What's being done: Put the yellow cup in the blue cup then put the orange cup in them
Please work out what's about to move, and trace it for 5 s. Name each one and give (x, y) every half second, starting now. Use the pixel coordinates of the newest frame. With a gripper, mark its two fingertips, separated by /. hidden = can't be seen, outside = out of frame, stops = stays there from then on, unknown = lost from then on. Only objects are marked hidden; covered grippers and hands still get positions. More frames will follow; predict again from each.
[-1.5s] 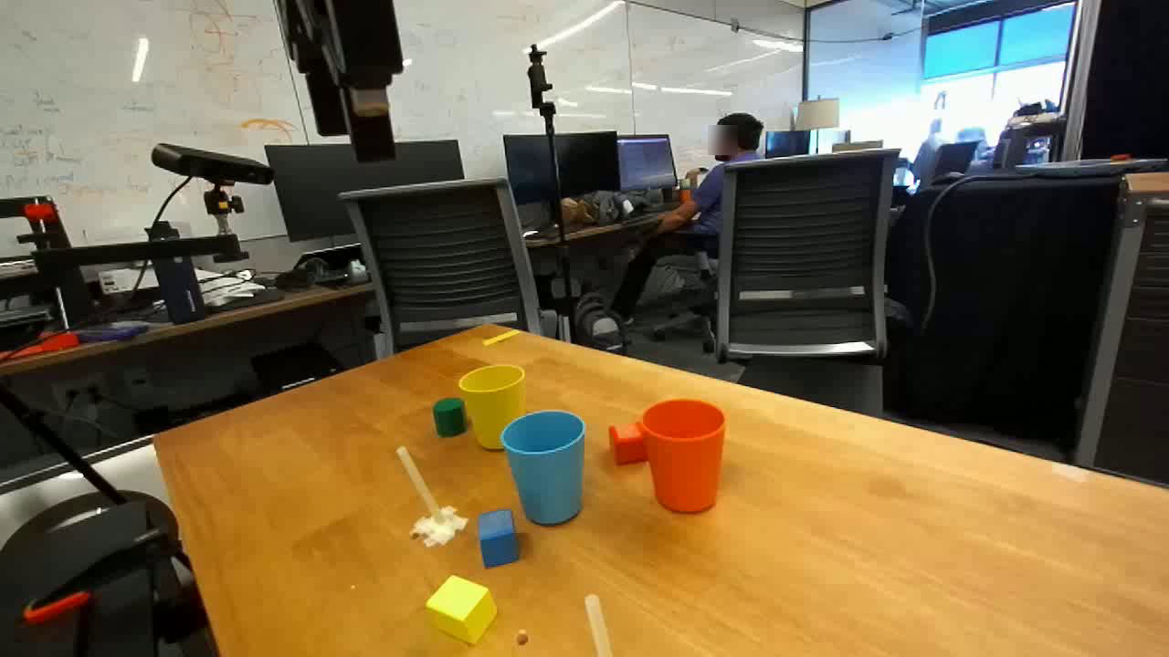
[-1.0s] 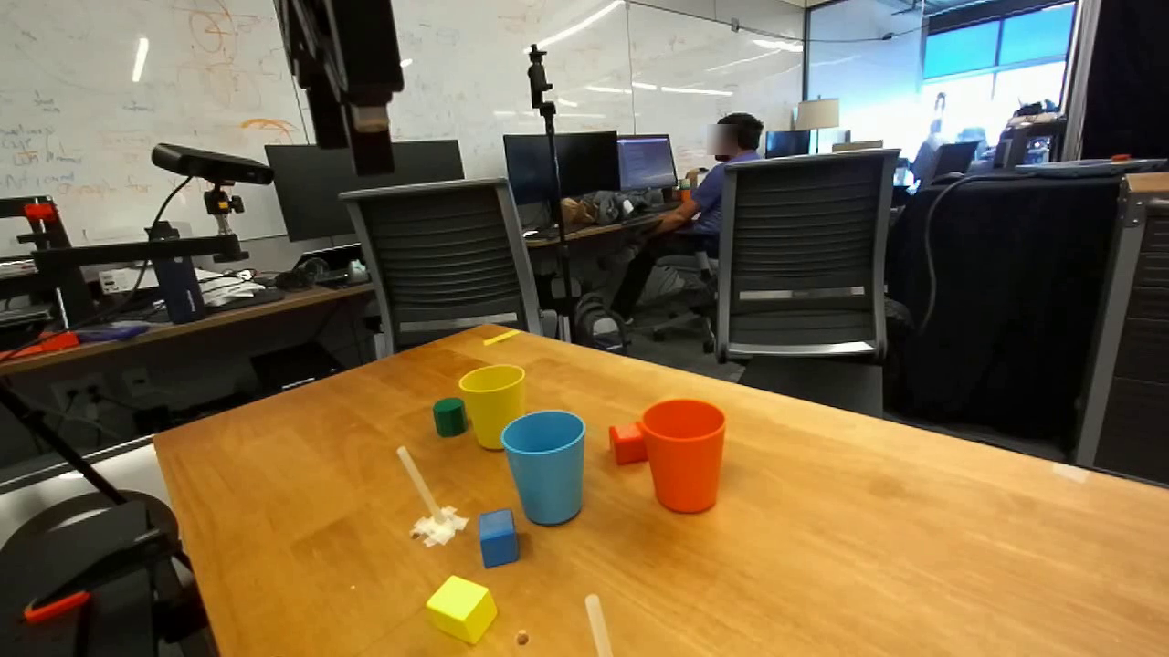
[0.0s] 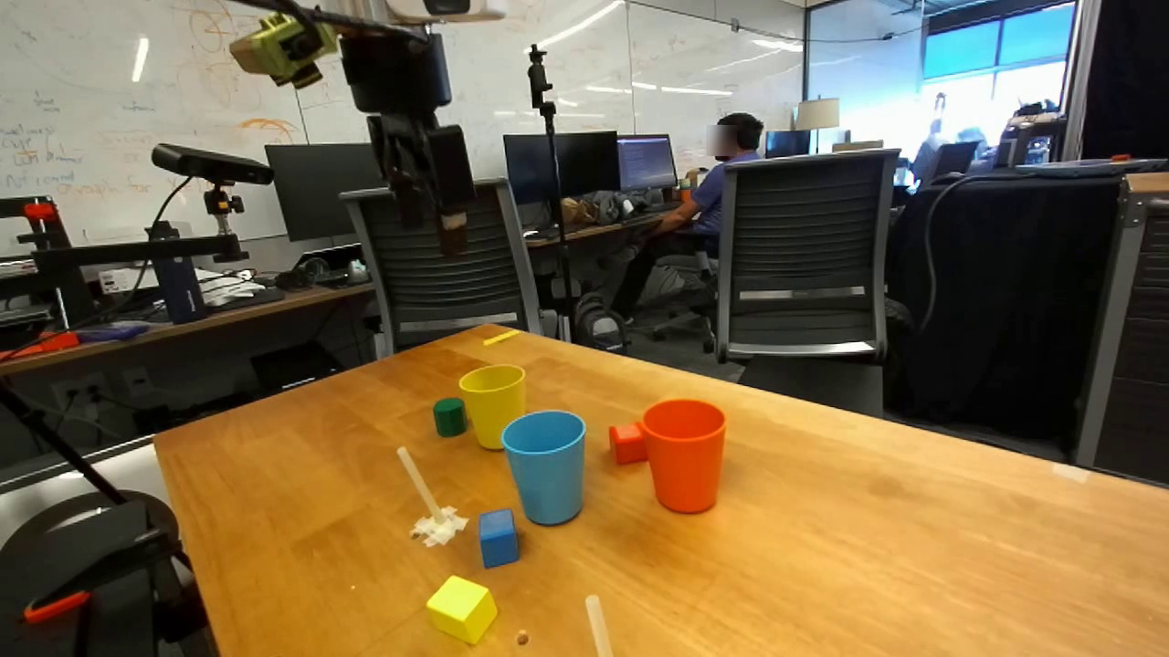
yellow cup: (493, 405) (493, 405) (493, 405) (493, 405) (493, 405) (493, 405) (489, 407) (481, 397) (485, 325) (519, 266) (539, 303)
gripper: (455, 252)/(416, 230) (486, 319)/(453, 293) (497, 369)/(467, 341) (509, 400)/(478, 371) (512, 410)/(481, 384) (513, 409)/(501, 399) (509, 406)/(507, 404) (492, 406)/(490, 404) (494, 313)/(493, 311) (539, 257)/(537, 255) (552, 304)/(550, 302)

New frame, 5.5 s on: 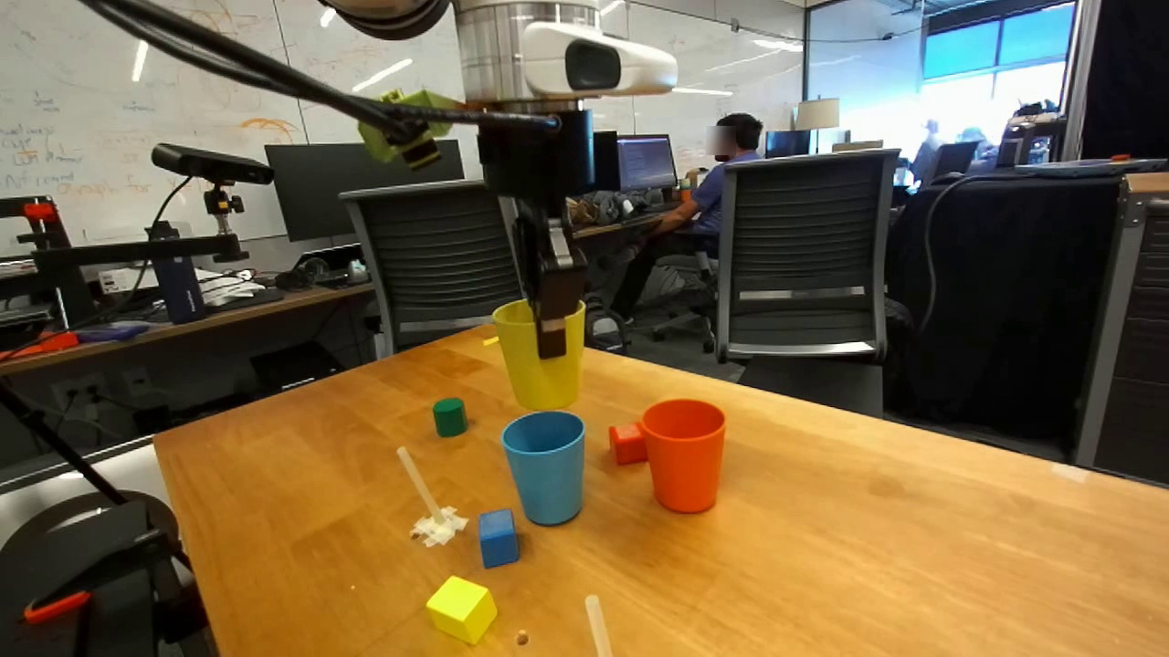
yellow cup: (541, 352) (539, 407) (532, 425) (537, 449) stops
gripper: (552, 358)/(550, 356) (551, 419)/(549, 416) (541, 437)/(539, 434) (557, 441)/(547, 422) (575, 423)/(548, 380) (631, 334)/(598, 295) (687, 347)/(652, 302) (701, 408)/(669, 352) (705, 451)/(675, 392) (704, 487)/(677, 426) (695, 486)/(684, 460)

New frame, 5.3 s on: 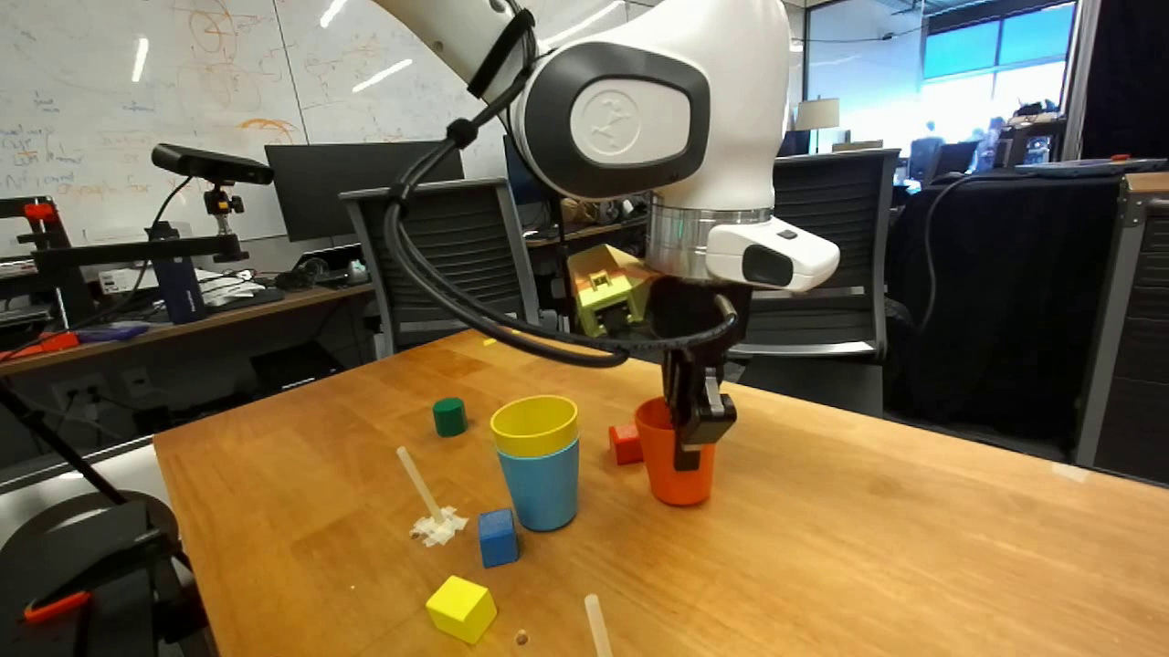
orange cup: (676, 449) (671, 435) (656, 358) (580, 335) (521, 325) (511, 351) (516, 373) (525, 400) (531, 423) stops
gripper: (684, 471)/(683, 467) (682, 459)/(680, 456) (667, 375)/(665, 372) (587, 312)/(585, 310) (530, 342)/(528, 340) (522, 363)/(520, 361) (522, 392)/(521, 389) (529, 402)/(528, 399) (538, 422)/(526, 396) (542, 422)/(514, 373) (482, 359)/(434, 323)

